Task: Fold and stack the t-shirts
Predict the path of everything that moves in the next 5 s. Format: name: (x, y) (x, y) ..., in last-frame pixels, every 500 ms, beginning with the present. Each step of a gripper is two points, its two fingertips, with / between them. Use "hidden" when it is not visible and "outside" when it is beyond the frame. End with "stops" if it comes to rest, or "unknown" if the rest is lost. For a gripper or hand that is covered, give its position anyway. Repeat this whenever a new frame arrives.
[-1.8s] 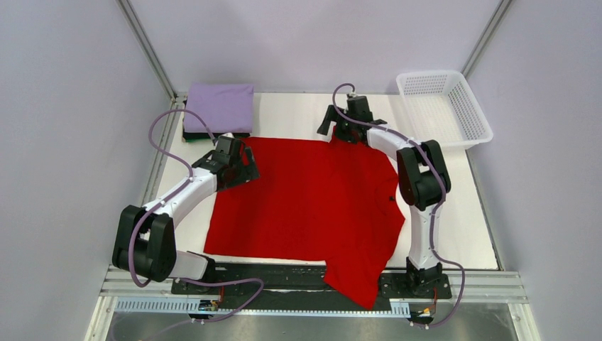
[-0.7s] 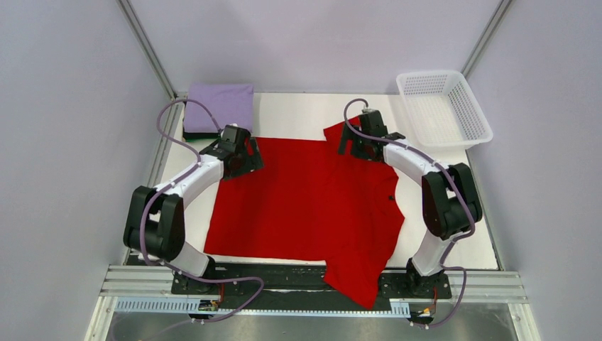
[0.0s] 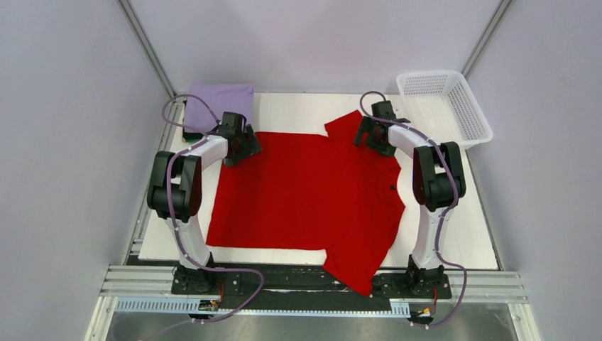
robot's left gripper: (237, 163)/(258, 152) (238, 155)/(258, 145) (231, 174)/(254, 162) (218, 238)/(238, 222) (222, 240)/(237, 224) (225, 232)/(234, 222) (229, 225)/(229, 224) stops
robot's right gripper: (360, 146)/(383, 154) (363, 134)/(385, 144) (379, 144)/(403, 157) (380, 154)/(404, 167) (380, 155)/(403, 168) (381, 154)/(405, 168) (382, 154)/(406, 168) (376, 159)/(399, 172) (349, 221)/(375, 222) (351, 272)/(367, 268) (361, 276)/(364, 276)

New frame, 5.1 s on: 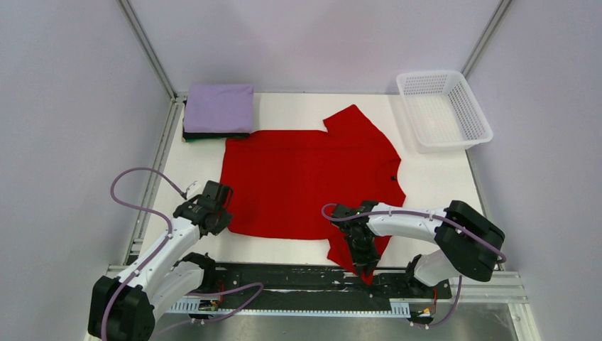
red t-shirt: (318, 188) (316, 193) (316, 192) (315, 185) (314, 179) (311, 176) stops
robot's left gripper: (225, 223)/(225, 223) (221, 229)/(221, 229) (220, 232)/(220, 232) (227, 217)/(227, 217) (226, 200)/(226, 200) (222, 191)/(222, 191) (222, 188)/(223, 186) (208, 167)/(224, 147) (232, 190)/(251, 175) (233, 195)/(252, 180) (229, 177)/(248, 163)
robot's right gripper: (361, 276)/(364, 275) (357, 284)/(357, 284) (354, 279)/(355, 279) (348, 231)/(349, 231) (352, 195)/(352, 195) (354, 180)/(355, 180) (354, 171)/(355, 171) (349, 149)/(375, 148) (345, 181)/(370, 184) stops

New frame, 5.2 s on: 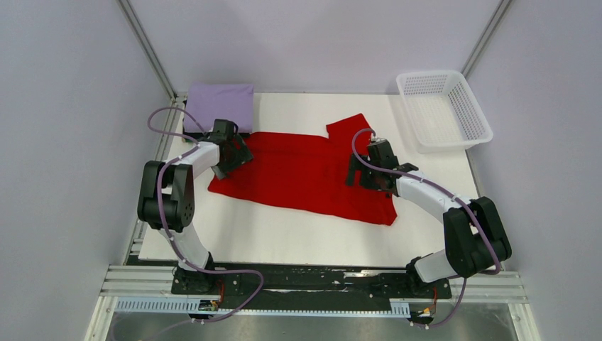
red t-shirt: (309, 172) (309, 172) (309, 172) (310, 173) (310, 173) (317, 187) (325, 202) stops
robot's left gripper: (229, 175)/(248, 162) (223, 167)/(244, 154) (228, 165)/(248, 153) (229, 153)/(250, 139) (255, 179)/(276, 170) (264, 214)/(287, 207) (265, 223)/(288, 215) (262, 221)/(286, 213) (235, 171)/(258, 159) (230, 161)/(248, 153) (235, 161)/(248, 157)
robot's right gripper: (347, 182)/(372, 185) (348, 183)/(374, 187) (348, 185)/(373, 189) (340, 184)/(365, 189) (332, 188)/(357, 193) (351, 209)/(378, 216) (357, 215)/(384, 223) (362, 214)/(389, 221) (354, 190)/(381, 195) stops

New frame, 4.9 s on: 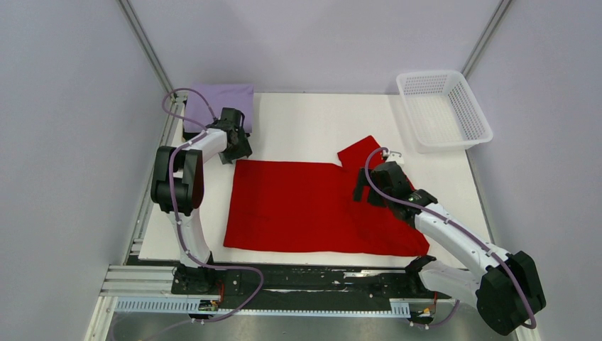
red t-shirt: (327, 204) (327, 204) (327, 204) (327, 204) (327, 204) (327, 204) (327, 205) (327, 207) (327, 211) (326, 219) (325, 221)
robot's left gripper: (232, 162)/(247, 156) (239, 162)/(249, 158) (243, 162)/(243, 162) (244, 164)/(244, 164) (245, 164)/(245, 164) (245, 163)/(245, 163) (245, 163)/(245, 163) (244, 163)/(244, 163) (238, 178)/(238, 178) (232, 189)/(232, 189) (231, 197)/(231, 197)
robot's right gripper: (355, 192)/(382, 196) (355, 194)/(382, 198) (356, 194)/(383, 198) (359, 170)/(385, 177) (363, 132)/(382, 139) (365, 136)/(379, 140) (370, 140)/(371, 140) (373, 147)/(373, 147) (375, 165)/(376, 165) (386, 186)/(387, 186) (390, 198)/(391, 199)

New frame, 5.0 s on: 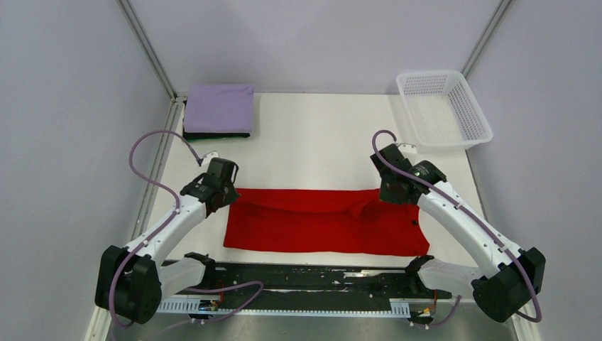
red t-shirt: (325, 221) (325, 221) (325, 221) (325, 219) (321, 213) (313, 190) (314, 175) stops
robot's left gripper: (231, 196)/(231, 196) (226, 206)/(231, 204) (224, 195)/(247, 182) (245, 207)/(267, 198) (246, 212)/(267, 203) (268, 229)/(290, 224) (304, 227)/(328, 227) (305, 220)/(329, 224) (263, 224)/(288, 225) (267, 242)/(285, 242) (275, 241)/(286, 241)
robot's right gripper: (389, 198)/(390, 198) (386, 223)/(395, 225) (364, 204)/(392, 214) (368, 222)/(392, 239) (365, 193)/(384, 213) (343, 131)/(360, 144) (318, 107)/(333, 119) (321, 106)/(341, 114) (338, 166)/(360, 175) (331, 219)/(351, 226) (331, 244)/(346, 248)

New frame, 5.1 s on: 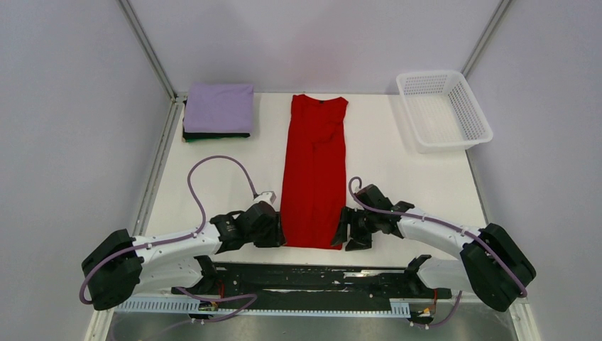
red t-shirt: (314, 173) (314, 173) (315, 178) (315, 168) (316, 153) (316, 150) stops
robot's left gripper: (276, 241)/(286, 241) (281, 242)/(281, 242) (283, 245)/(283, 245) (287, 205)/(287, 205) (290, 169)/(290, 169) (289, 158)/(289, 158) (292, 150)/(292, 150) (274, 138)/(294, 131) (266, 180)/(287, 173) (278, 188)/(292, 183) (289, 188)/(289, 188)
robot's right gripper: (332, 245)/(345, 249) (337, 246)/(338, 247) (336, 251)/(336, 252) (327, 215)/(328, 215) (336, 173)/(336, 173) (342, 159)/(343, 159) (344, 151)/(345, 152) (340, 131)/(358, 141) (326, 159)/(346, 165) (338, 179)/(359, 187) (339, 182)/(357, 190)

